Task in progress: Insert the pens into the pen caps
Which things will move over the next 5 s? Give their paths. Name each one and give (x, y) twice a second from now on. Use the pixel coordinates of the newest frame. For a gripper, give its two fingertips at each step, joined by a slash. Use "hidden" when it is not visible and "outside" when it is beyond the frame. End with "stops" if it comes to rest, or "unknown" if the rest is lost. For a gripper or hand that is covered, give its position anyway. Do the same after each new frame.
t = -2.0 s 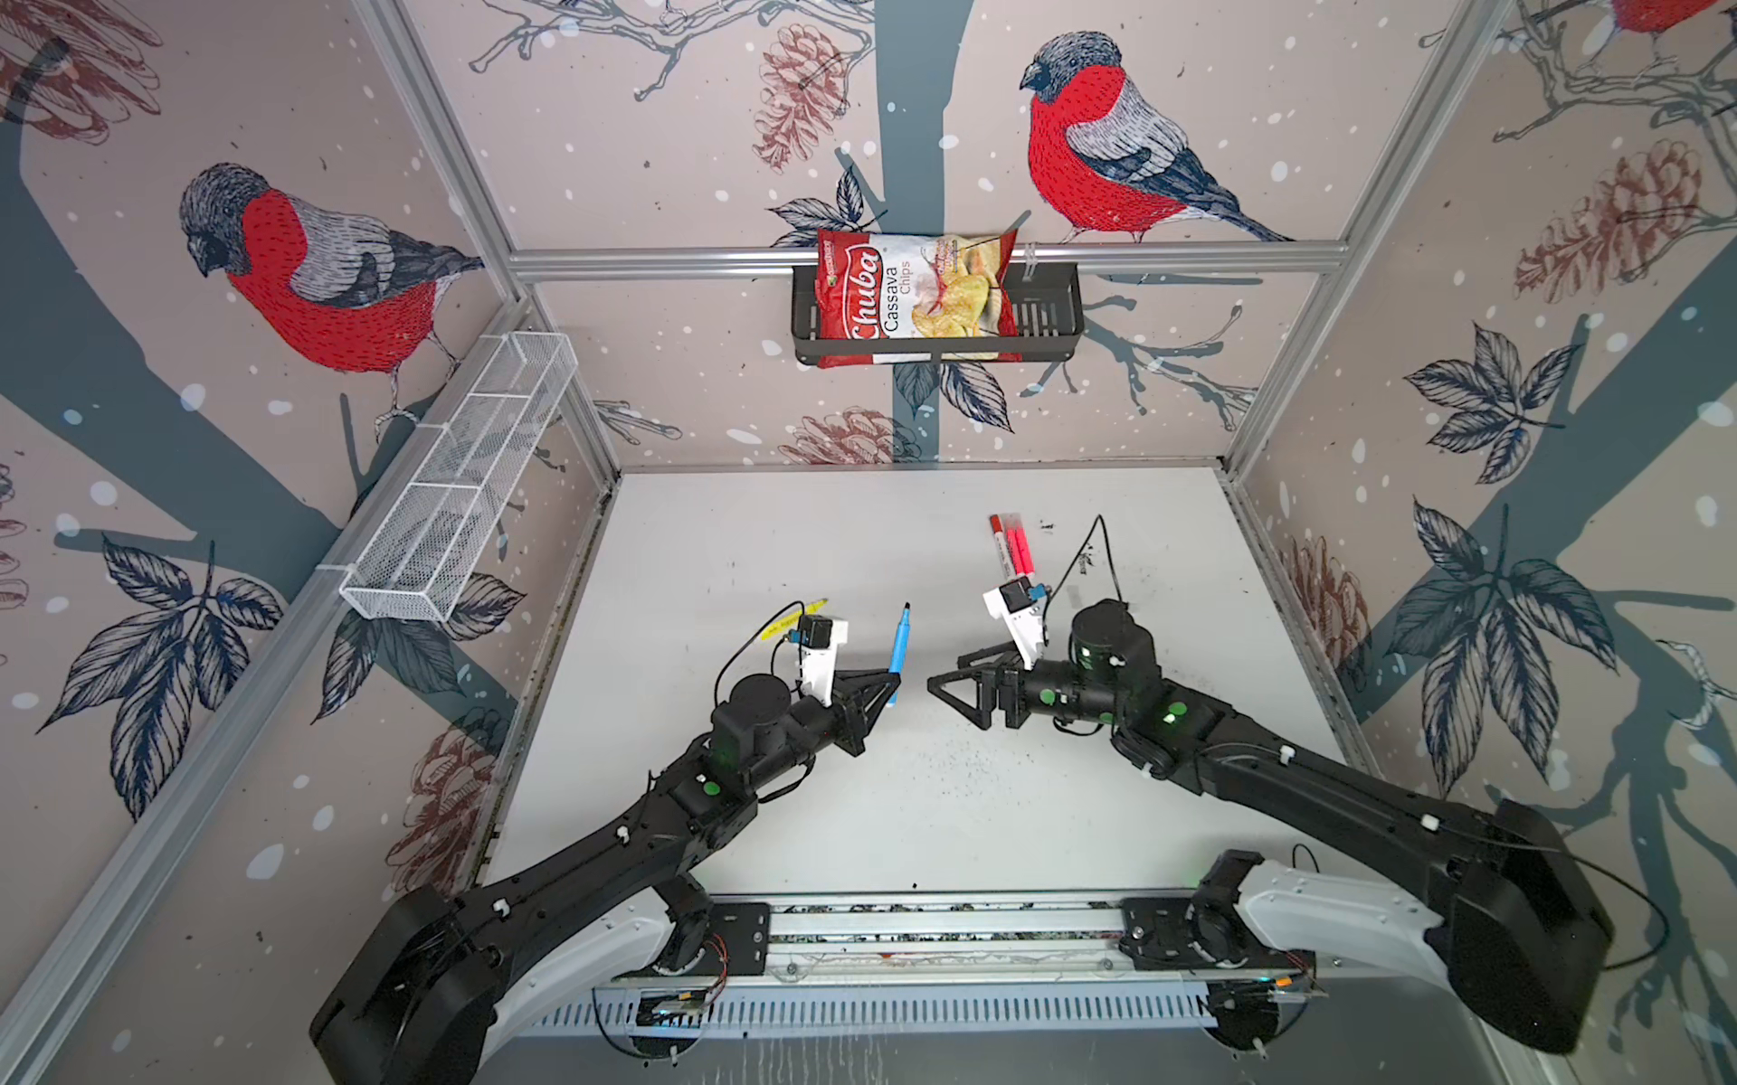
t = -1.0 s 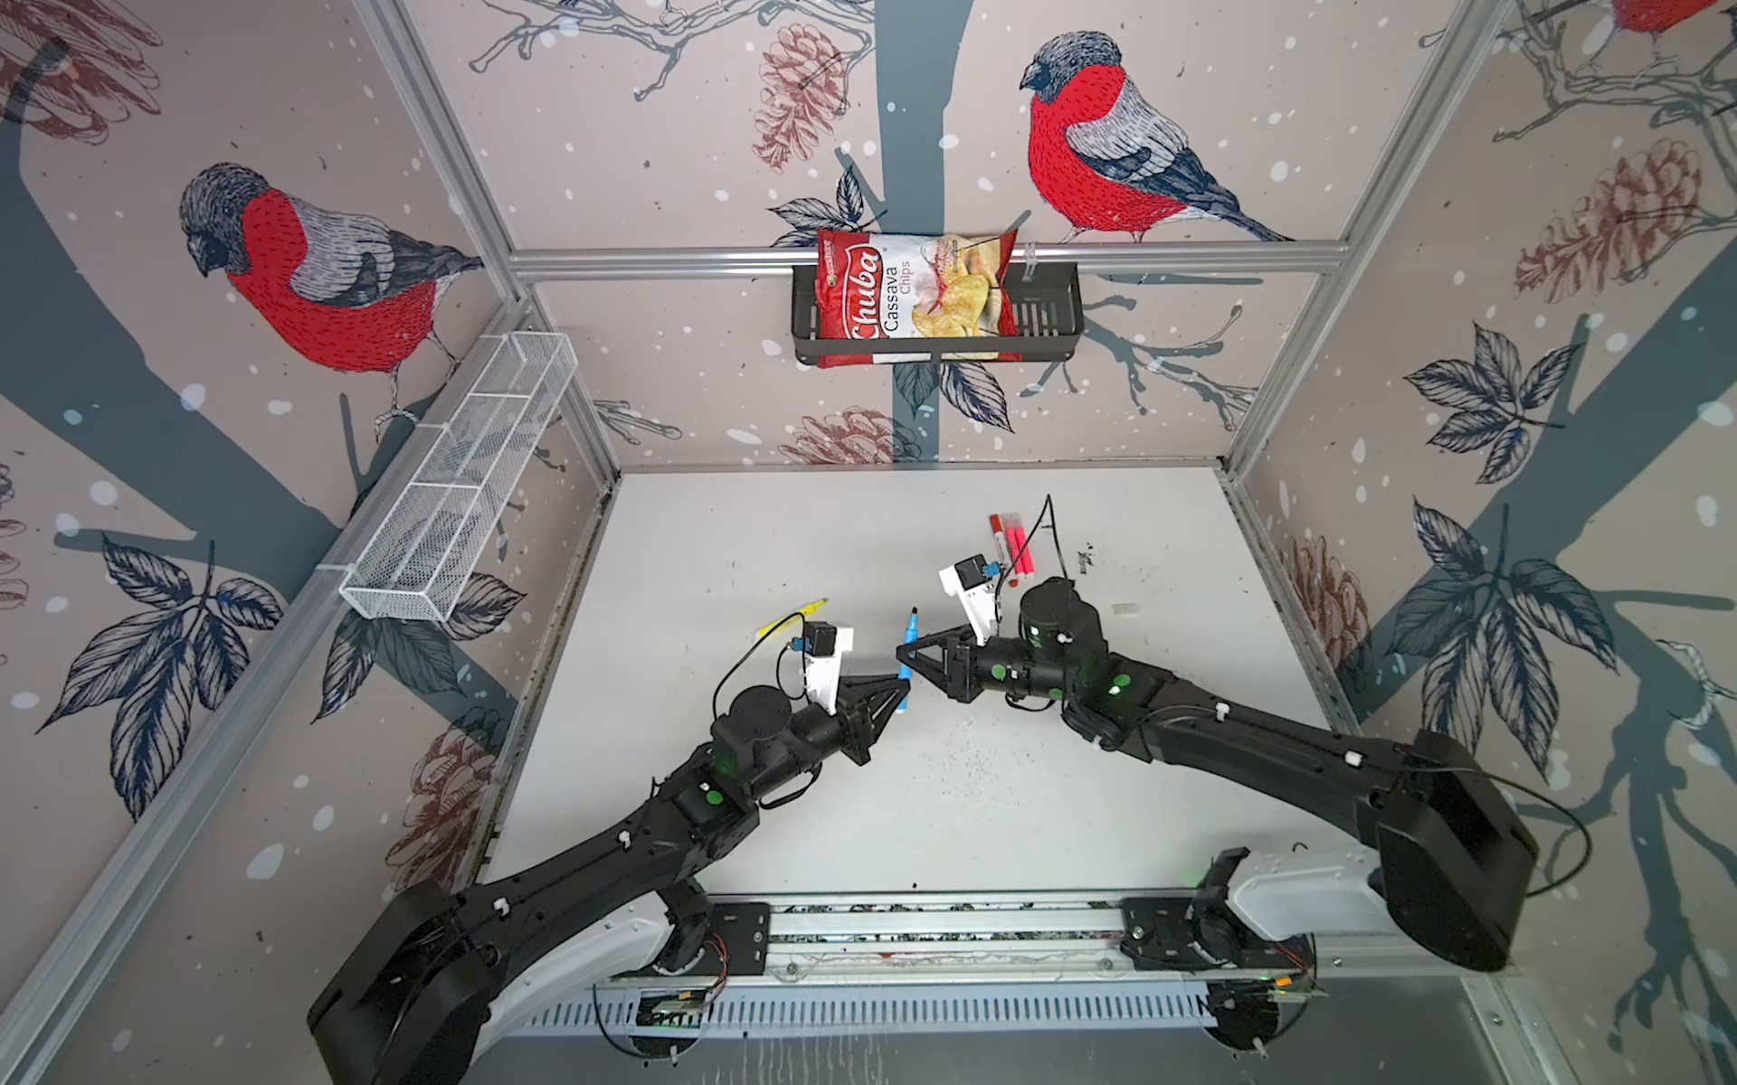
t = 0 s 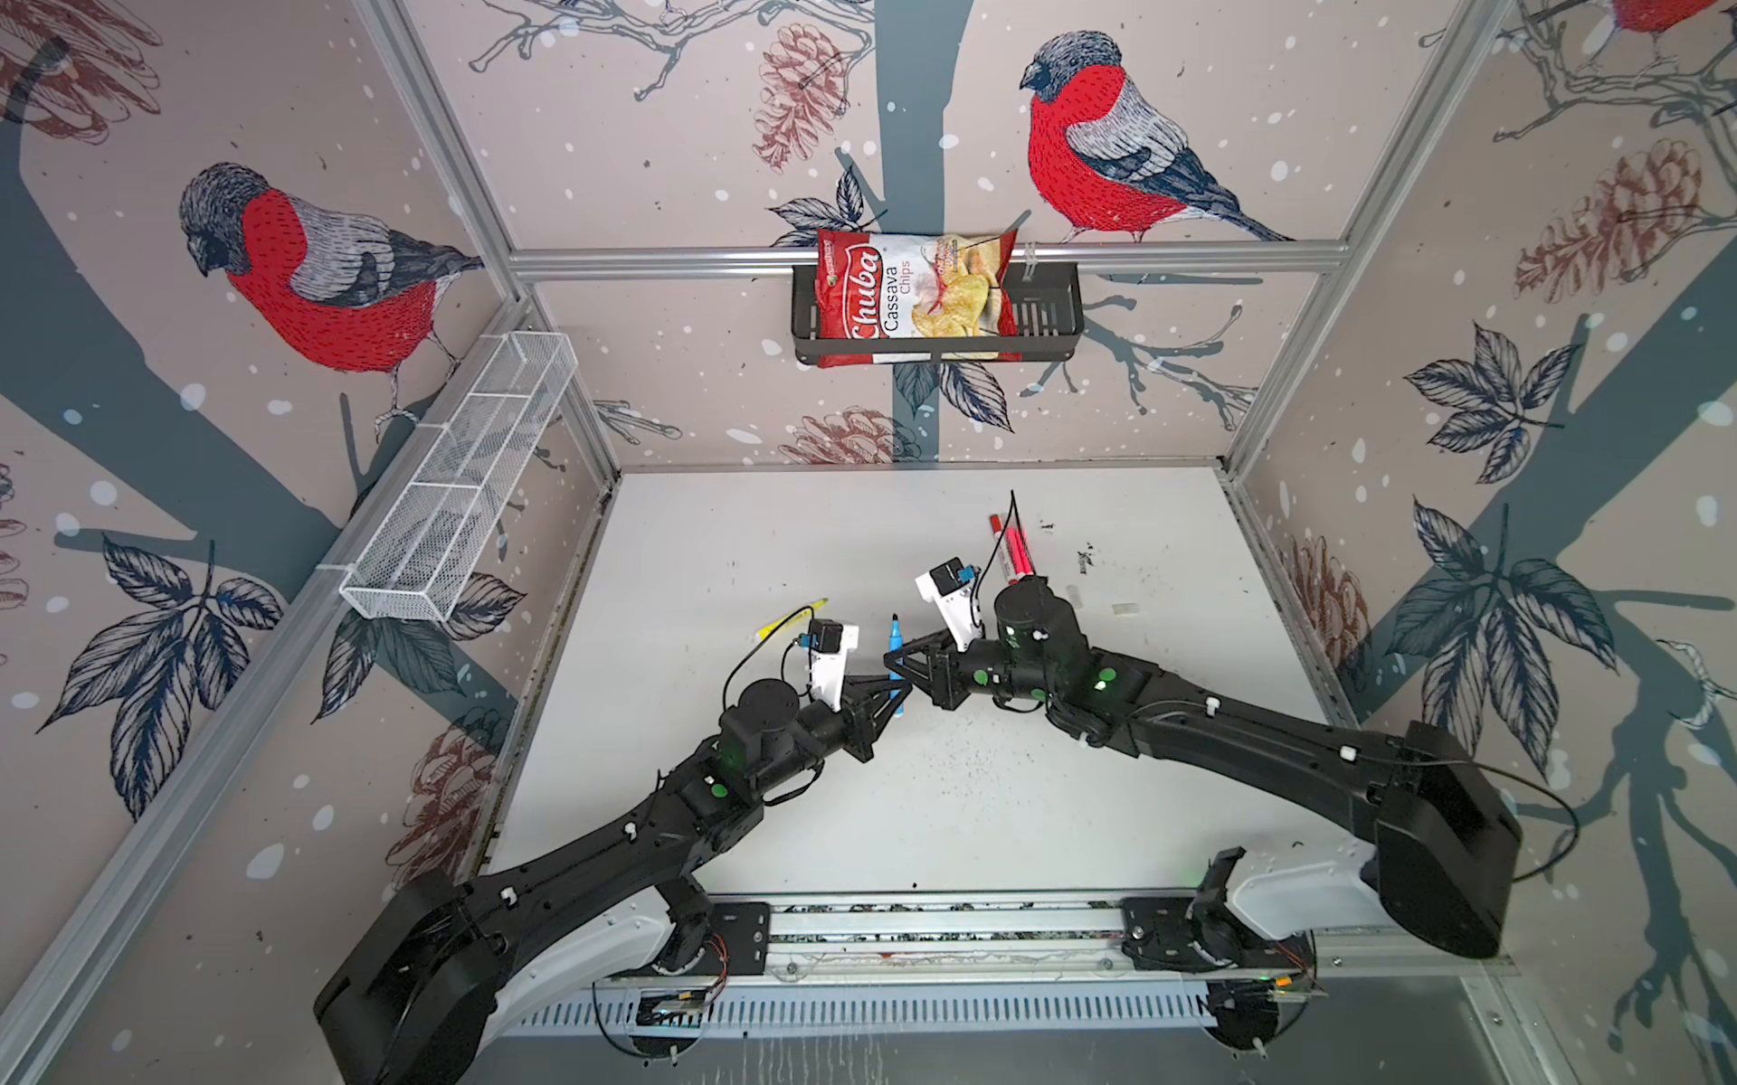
blue pen: (893, 662) (893, 662) (887, 662) (883, 661) (879, 665) (875, 665) (877, 667) (920, 687) (955, 688) stops
clear pen cap: hidden hidden (1059, 599) (1059, 599) (1057, 599) (1049, 593) (1034, 589) (976, 593) (970, 606) (958, 614) (956, 617)
robot's left gripper: (905, 682)/(910, 684) (902, 678)/(909, 682) (895, 679)/(902, 683) (888, 681)/(895, 684) (886, 683)/(894, 687) (883, 680)/(890, 684) (881, 681)/(889, 685) (931, 708)/(938, 713) (964, 704)/(971, 711) stops
robot's right gripper: (885, 661)/(890, 656) (898, 636)/(933, 620) (1041, 578)/(1093, 593) (1056, 578)/(1098, 589) (1058, 592)/(1087, 594) (1064, 595)/(1074, 595) (1031, 570)/(1040, 570) (975, 583)/(977, 576) (970, 595)/(970, 587) (956, 602)/(956, 594) (954, 603)/(954, 596)

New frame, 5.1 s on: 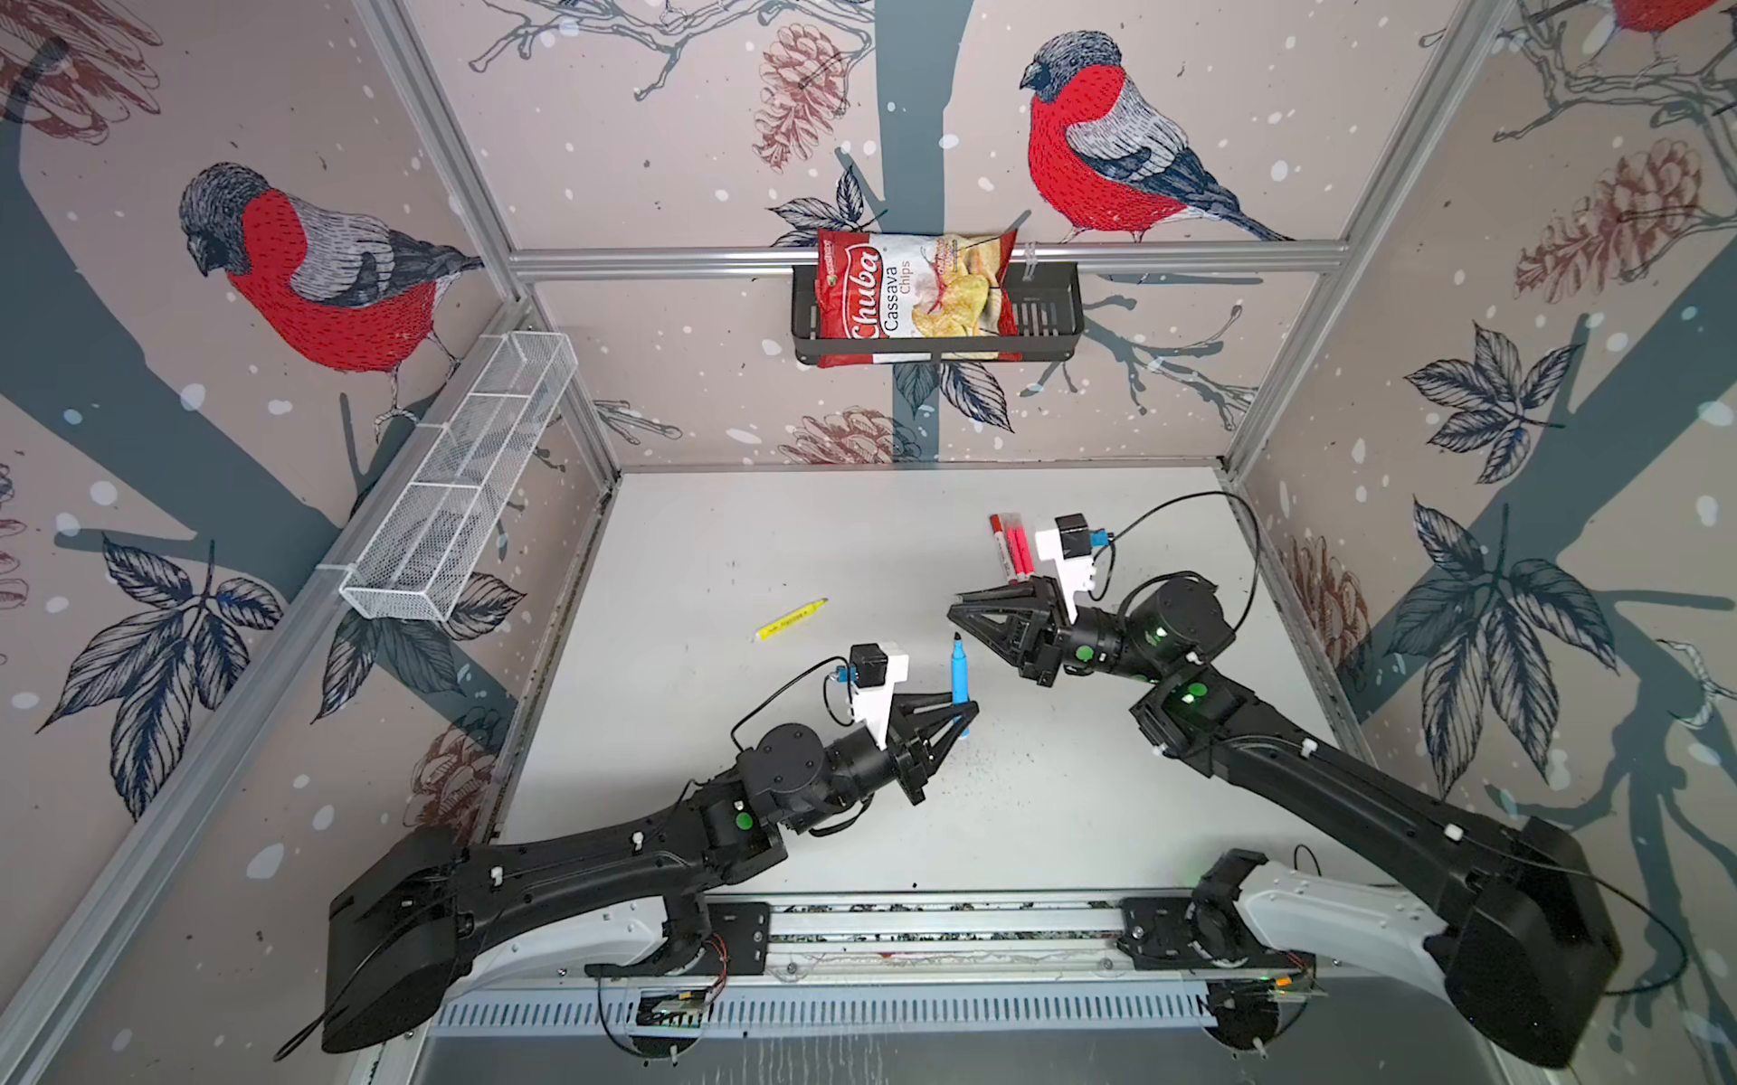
blue pen: (958, 684) (958, 684) (958, 684) (954, 688) (950, 694) (944, 708) (938, 722) (930, 701) (927, 678) (929, 669) (934, 656)
clear pen cap: (955, 618) (956, 622) (958, 624) (954, 635) (950, 648) (946, 663) (943, 678) (929, 658) (921, 635) (925, 626) (931, 615)
robot's left gripper: (969, 698)/(976, 706) (971, 696)/(977, 704) (968, 697)/(975, 704) (966, 695)/(972, 703) (958, 704)/(965, 711) (952, 711)/(959, 719) (946, 725)/(953, 734) (942, 718)/(948, 727) (934, 679)/(942, 687) stops
robot's right gripper: (952, 609)/(951, 602) (958, 604)/(958, 596) (953, 610)/(953, 603) (949, 627)/(949, 619) (945, 648)/(946, 640) (944, 659)/(944, 651) (936, 680)/(936, 670) (942, 684)/(942, 669) (960, 694)/(968, 659) (923, 678)/(939, 643) (917, 659)/(920, 654)

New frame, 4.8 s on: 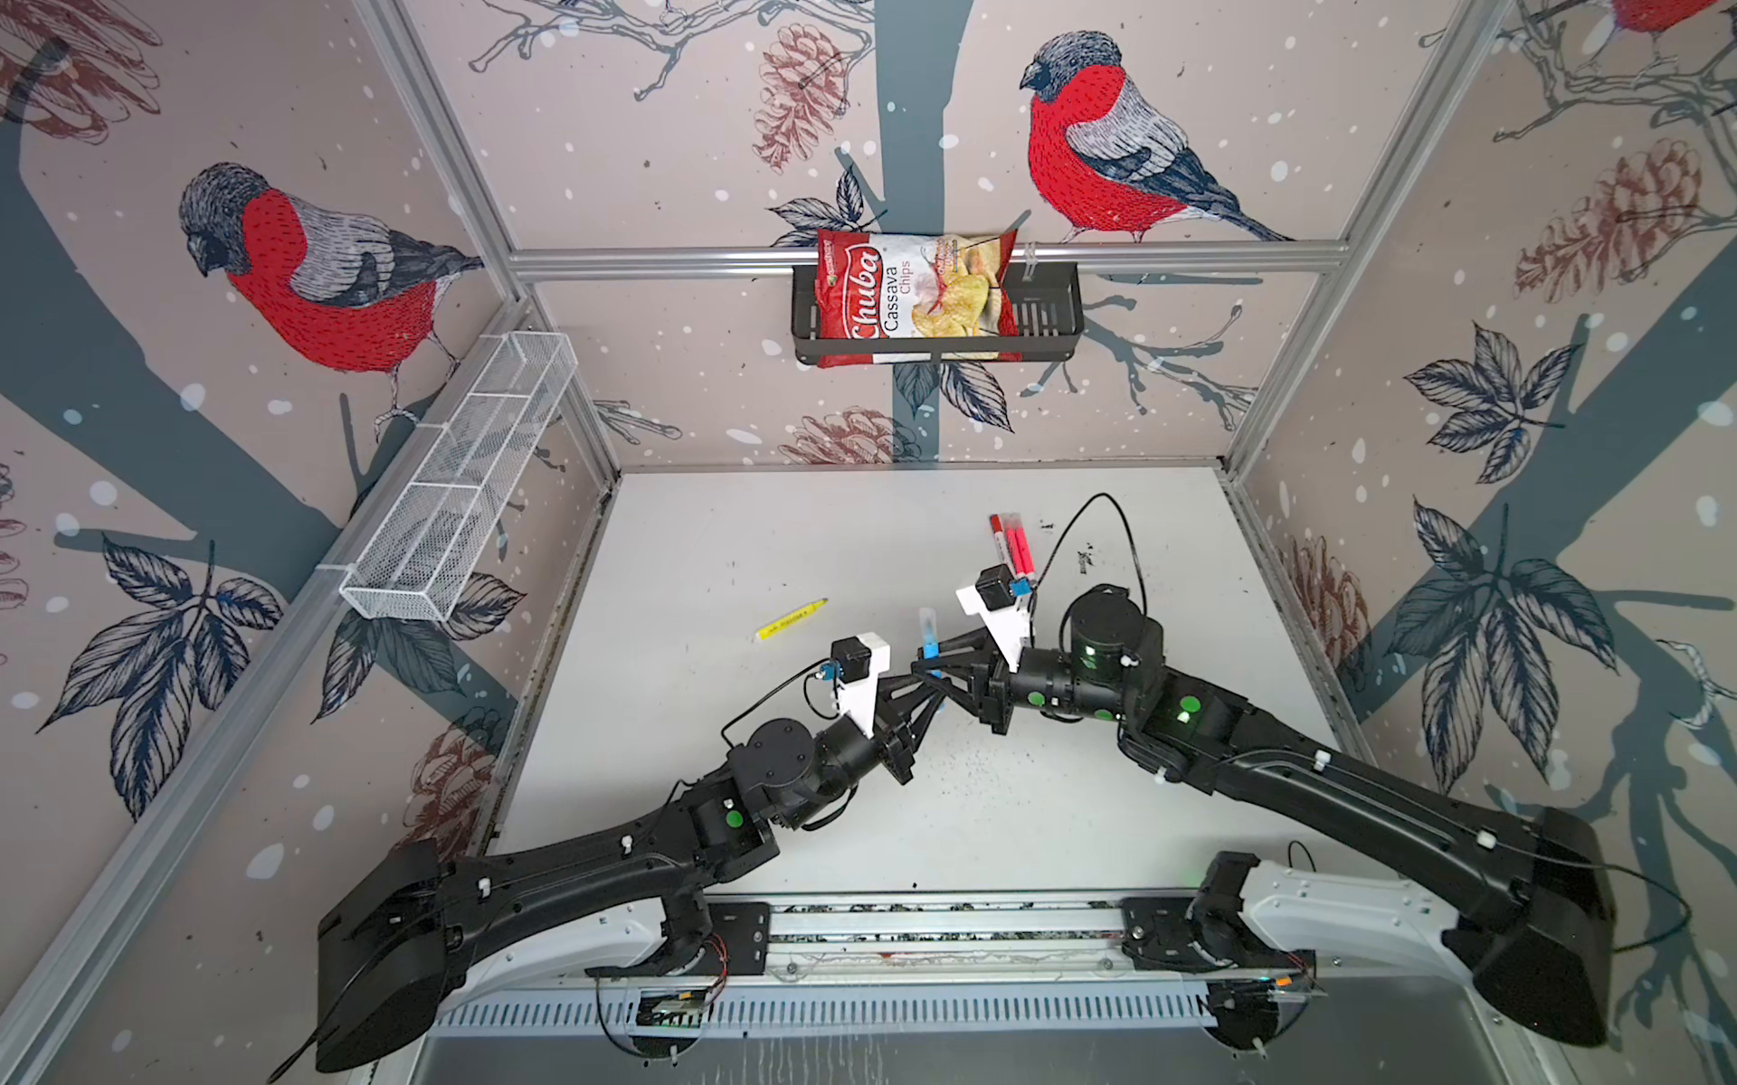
blue pen: (931, 667) (938, 640) (937, 604) (953, 580) (973, 560) (987, 554) (993, 556) stops
clear pen cap: (928, 624) (935, 601) (930, 564) hidden hidden hidden hidden hidden hidden hidden hidden
robot's left gripper: (942, 675)/(950, 682) (923, 657)/(949, 676) (895, 664)/(923, 680) (875, 665)/(903, 680) stops
robot's right gripper: (914, 665)/(920, 653) (920, 643)/(926, 635) (929, 588)/(938, 585) (906, 553)/(914, 552) (958, 553)/(966, 552) (978, 549)/(987, 547) (981, 551)/(999, 546) (956, 552)/(973, 547) (953, 568)/(971, 564) (965, 559)/(983, 555) (966, 557)/(984, 553)

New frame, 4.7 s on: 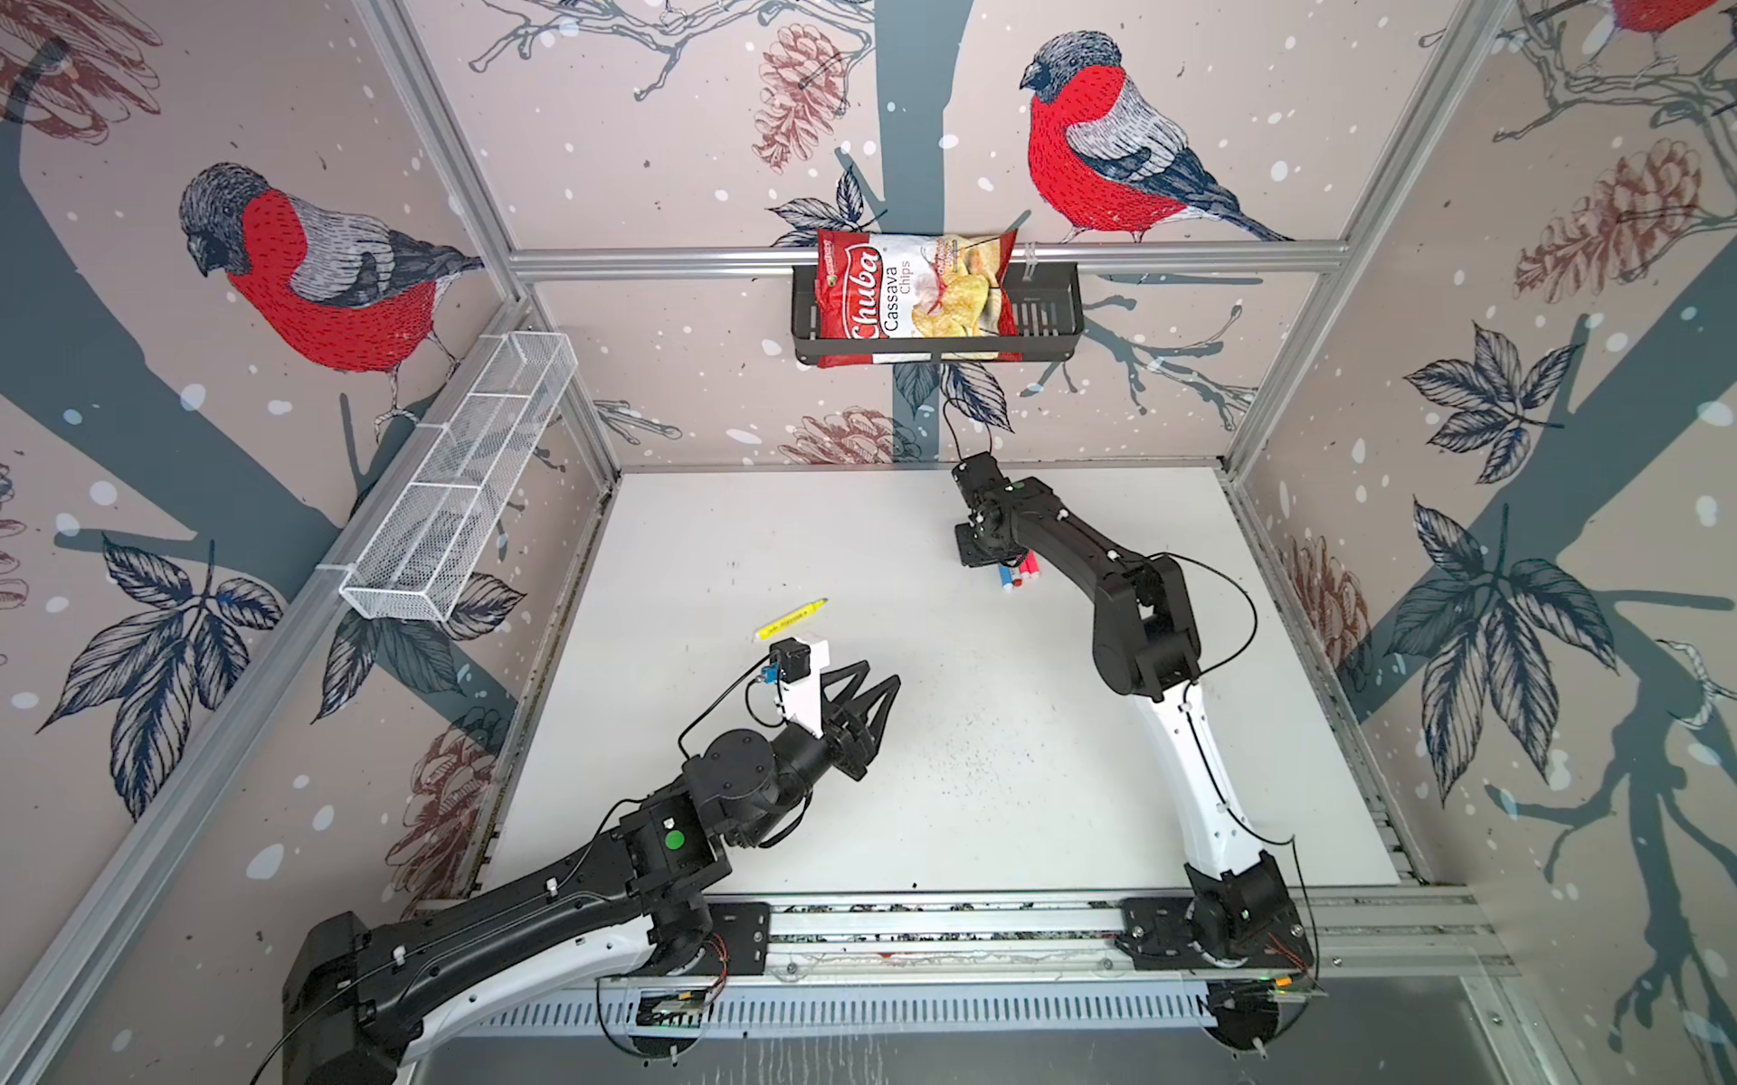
yellow pen: (790, 618) (790, 618) (790, 618) (790, 618) (790, 618) (790, 617) (795, 612) hidden (874, 654) (894, 661) (921, 669)
robot's left gripper: (868, 665)/(898, 679) (865, 664)/(895, 678) (808, 623)/(850, 623) (751, 624)/(800, 608) (761, 606)/(804, 594) (767, 616)/(807, 607) (785, 632)/(814, 626) (797, 628)/(806, 627) (839, 640)/(847, 640) (900, 668)/(907, 671) (921, 673)/(928, 676)
robot's right gripper: (971, 556)/(989, 552) (958, 546)/(976, 542) (953, 531)/(975, 527) (973, 590)/(997, 580) (1007, 626)/(1032, 615) (1017, 635)/(1042, 625) (1017, 633)/(1042, 624) (1023, 629)/(1047, 621) (1005, 640)/(1028, 632) (944, 661)/(962, 651) (918, 659)/(934, 650)

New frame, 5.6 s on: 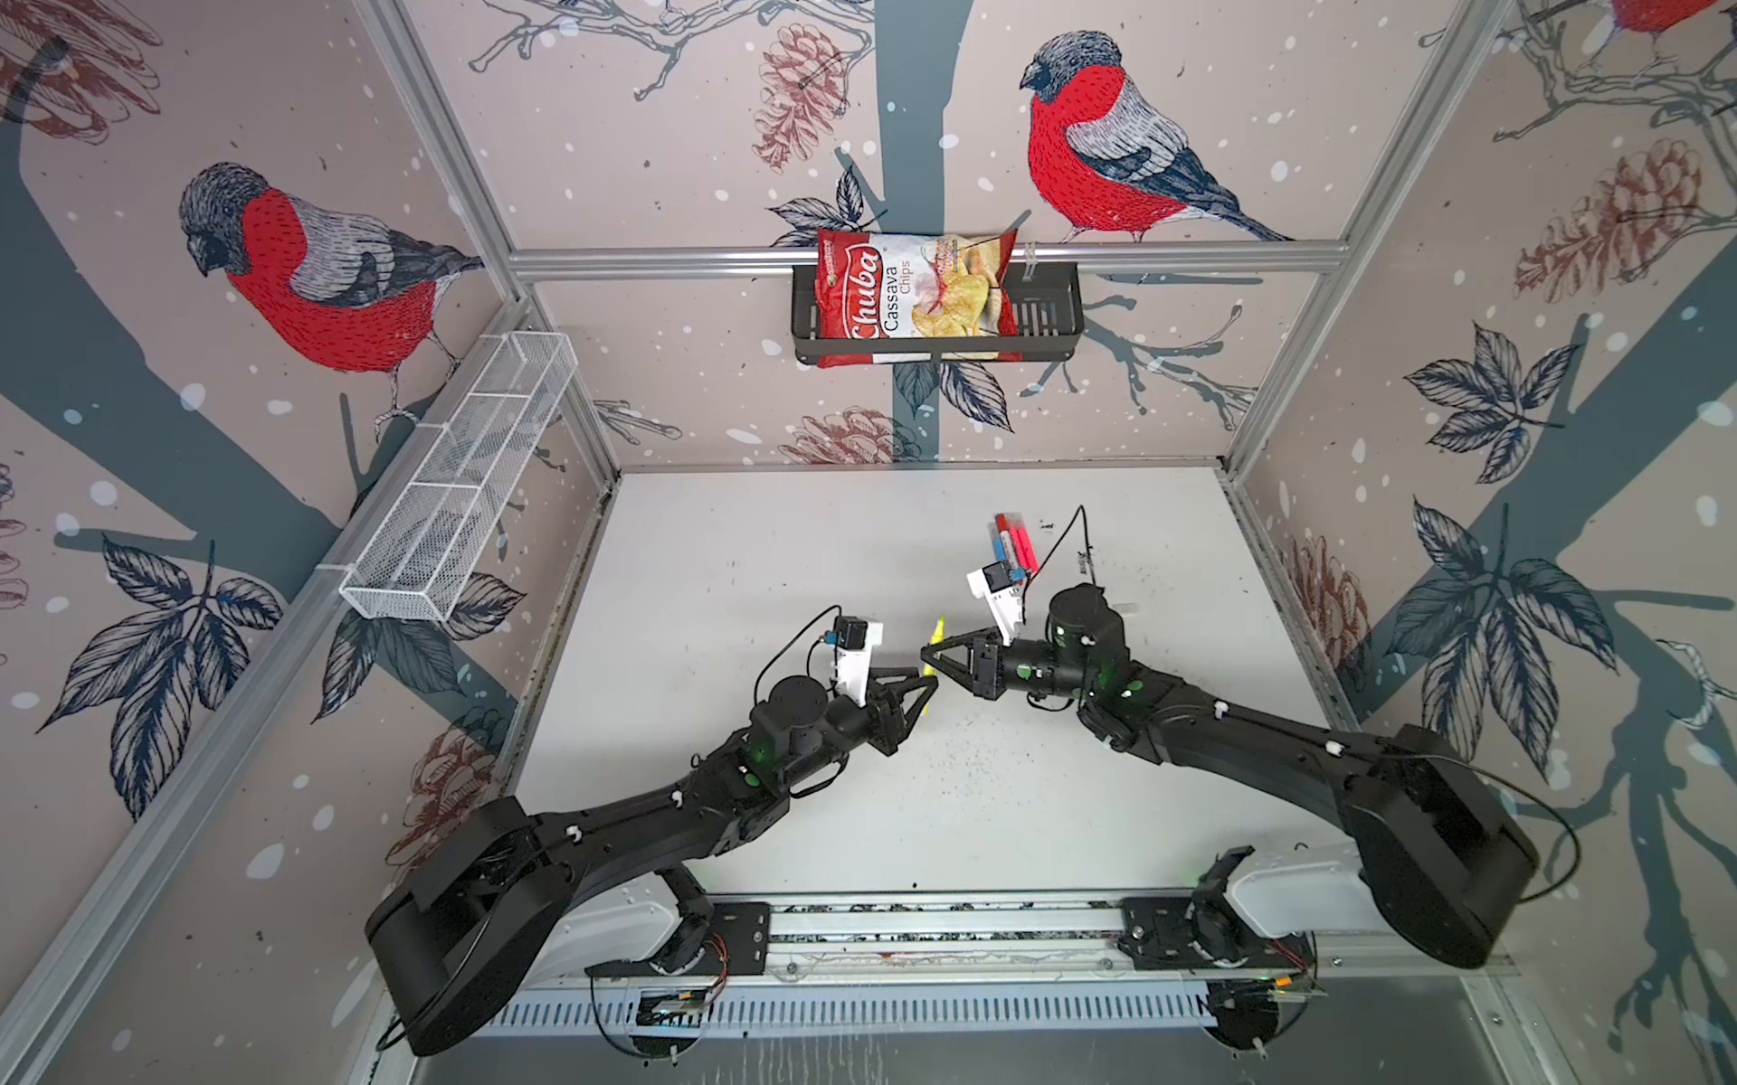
yellow pen: (928, 665) (922, 668) (913, 668) (902, 665) (895, 662) (886, 666) (881, 666) (877, 665) (875, 665) (909, 668) (937, 666)
clear pen cap: (1129, 608) (1129, 608) hidden hidden (1129, 608) (1129, 608) (1127, 608) (1125, 608) (1107, 586) (1017, 549) (963, 559)
robot's left gripper: (919, 673)/(937, 683) (933, 679)/(942, 685) (925, 679)/(933, 683) (914, 674)/(922, 678) (907, 671)/(916, 675) (896, 675)/(905, 679) (892, 671)/(901, 675) (886, 672)/(895, 676) (885, 671)/(894, 674) (909, 675)/(918, 680) (954, 679)/(962, 685)
robot's right gripper: (922, 653)/(927, 650) (910, 659)/(915, 656) (912, 659)/(928, 647) (1067, 579)/(1096, 596) (1112, 571)/(1136, 594) (1126, 584)/(1145, 606) (1122, 599)/(1137, 617) (1124, 609)/(1135, 621) (1108, 585)/(1113, 591) (1002, 524)/(1006, 527) (959, 546)/(962, 544)

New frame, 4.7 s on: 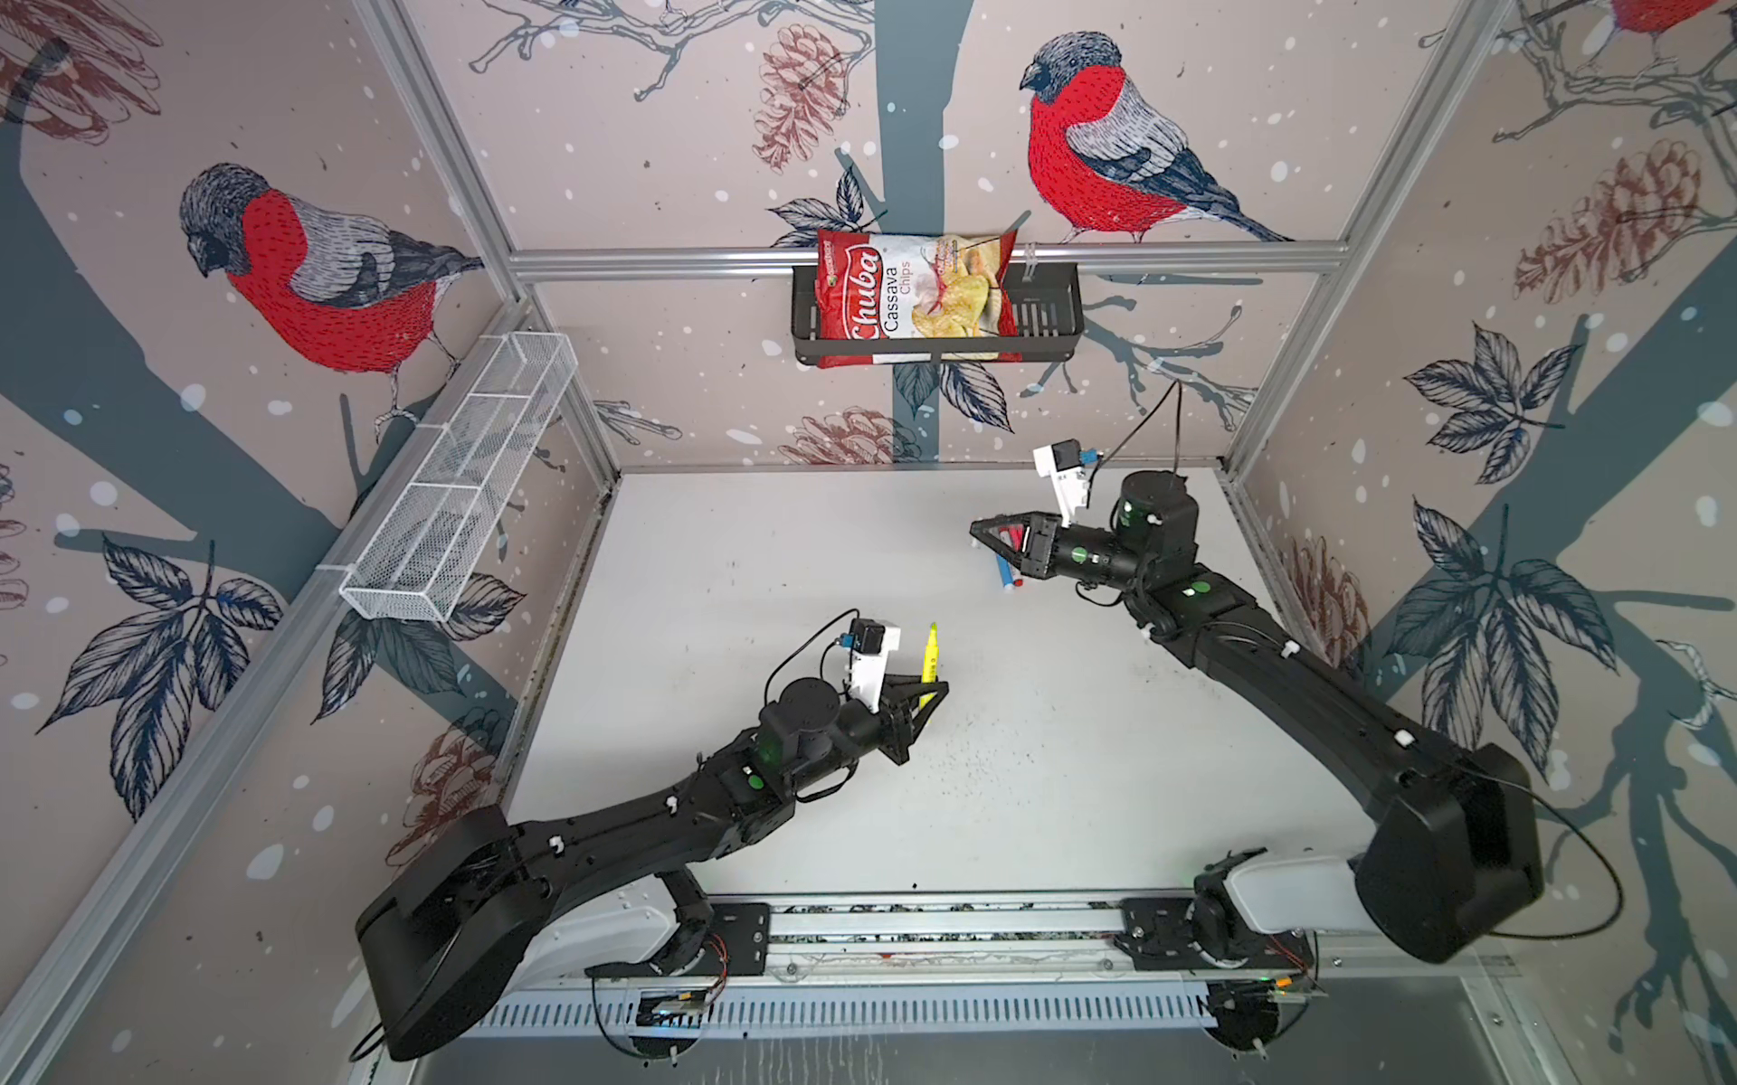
clear pen cap: (974, 540) (953, 575) (950, 589) (947, 594) (942, 607) (936, 615) (928, 621) (921, 626) (904, 610) stops
robot's right gripper: (973, 527)/(976, 527) (952, 565)/(955, 562) (948, 579)/(951, 576) (946, 587)/(948, 583) (939, 603)/(940, 599) (937, 620)/(938, 614) (927, 635)/(929, 630) (915, 631)/(917, 626) (925, 642)/(934, 621) (915, 656)/(925, 634) (905, 653)/(910, 643)

